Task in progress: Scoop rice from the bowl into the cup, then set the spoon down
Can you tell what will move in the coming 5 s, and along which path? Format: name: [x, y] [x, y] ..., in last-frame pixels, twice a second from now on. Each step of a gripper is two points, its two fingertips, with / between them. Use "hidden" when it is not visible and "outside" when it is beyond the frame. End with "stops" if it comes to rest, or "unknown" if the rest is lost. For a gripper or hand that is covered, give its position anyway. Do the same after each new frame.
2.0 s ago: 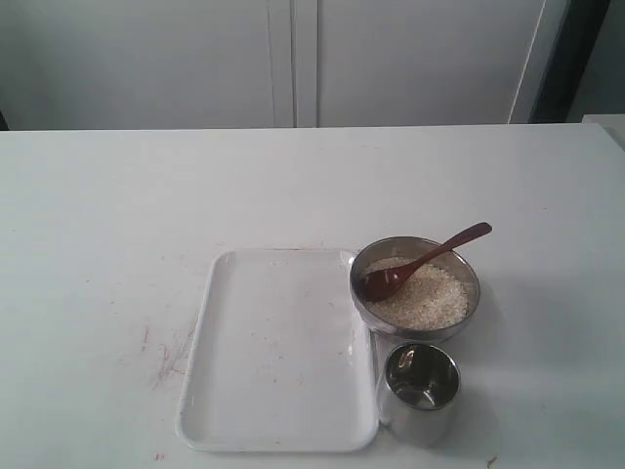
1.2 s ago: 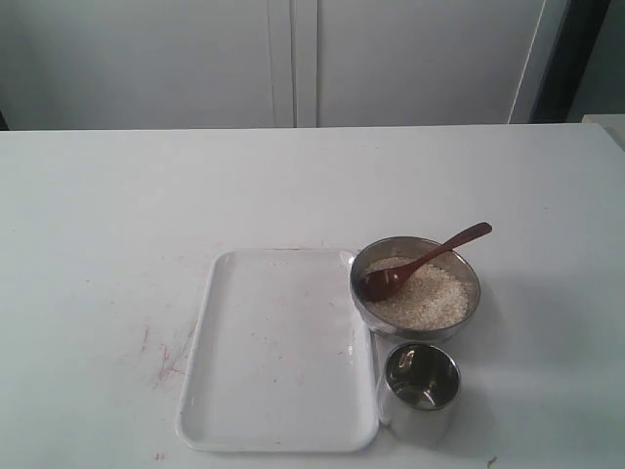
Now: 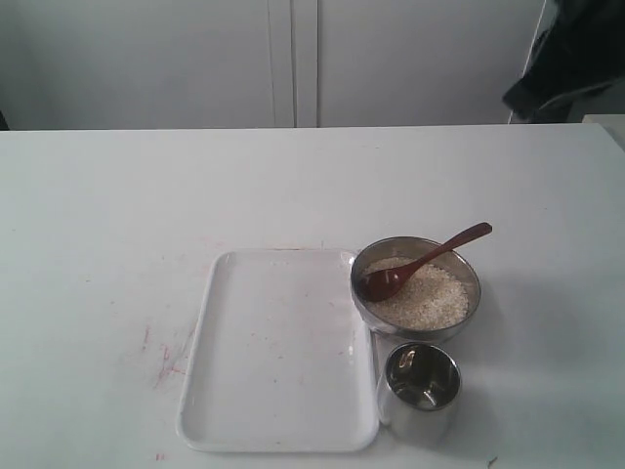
brown wooden spoon: [422, 262] [422, 262] [422, 262] [422, 262] [422, 262] [422, 262] [422, 262] [423, 258] [450, 253] [484, 247] [504, 244]
robot's right gripper: [521, 112]/[521, 112] [480, 180]/[480, 180] [479, 213]/[467, 187] [495, 245]/[475, 217] [486, 245]/[467, 218] [478, 255]/[460, 228] [470, 257]/[454, 233] [470, 257]/[464, 244] [483, 226]/[488, 214] [555, 287]/[569, 272] [593, 270]/[598, 248]

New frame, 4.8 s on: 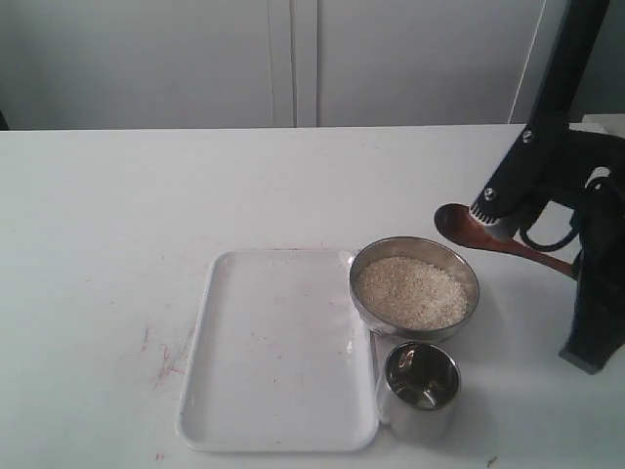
brown wooden spoon: [504, 244] hidden hidden hidden [453, 295] [442, 290] [469, 310] [478, 291] [489, 307] [504, 374] [508, 366]
robot's right gripper: [600, 300]/[611, 280] [541, 236]/[539, 216] [513, 237]/[510, 219] [516, 252]/[512, 234] [514, 288]/[511, 269] [504, 307]/[506, 289] [539, 335]/[542, 317] [532, 319]/[537, 301] [586, 341]/[594, 320] [602, 412]/[607, 387] [605, 397]/[606, 372]

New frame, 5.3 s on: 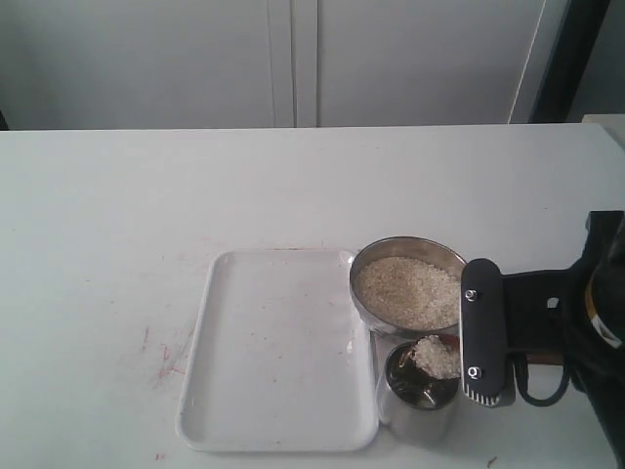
brown wooden spoon: [502, 358] [505, 345] [501, 334] [500, 326] [501, 321] [495, 317] [492, 308] [492, 306] [493, 298] [502, 285] [498, 289]
robot's right gripper: [602, 378]/[600, 353] [607, 351]/[602, 326] [594, 333]/[587, 309] [586, 316]/[577, 293] [593, 299]/[582, 276] [584, 286]/[572, 264] [574, 267]/[560, 246] [572, 269]/[557, 248] [566, 257]/[549, 237] [570, 233]/[552, 215] [568, 242]/[551, 224]

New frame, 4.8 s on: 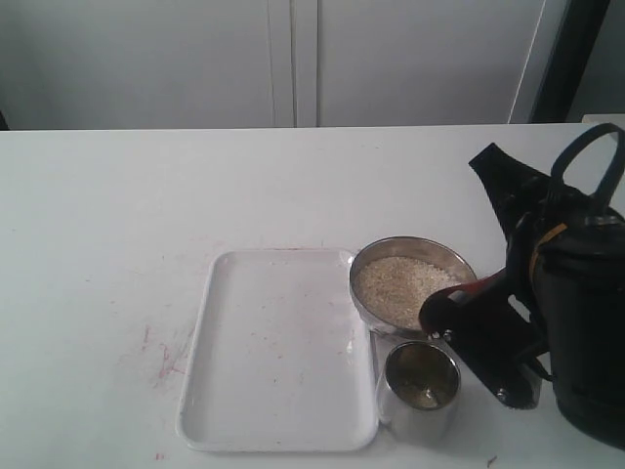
brown wooden spoon: [501, 286] [493, 293] [465, 270] [459, 299] [321, 248] [289, 303] [281, 336] [276, 326] [278, 330] [281, 342] [281, 346]
robot's right gripper: [570, 238]/[553, 220] [557, 245]/[539, 227] [550, 251]/[547, 228] [544, 366]/[560, 348] [363, 286]/[387, 277] [289, 344]/[308, 341] [281, 379]/[300, 377] [276, 368]/[294, 366] [280, 375]/[298, 373] [277, 374]/[299, 371] [278, 348]/[293, 345]

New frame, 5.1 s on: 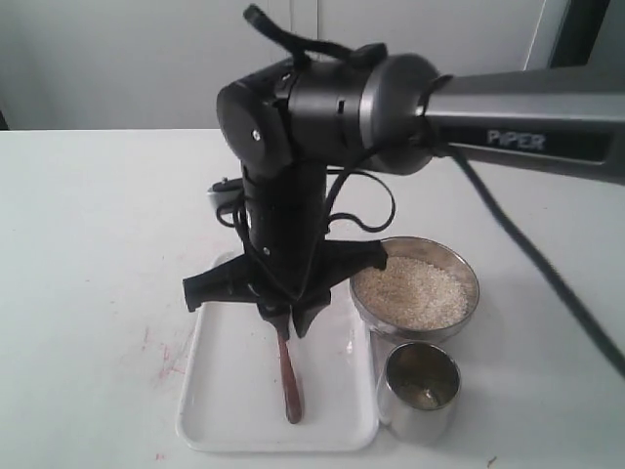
robot's right gripper: [284, 334]/[297, 331] [340, 283]/[348, 280] [459, 373]/[468, 367] [562, 457]/[569, 450] [571, 451]/[578, 444] [543, 208]/[551, 203] outside outside outside outside outside

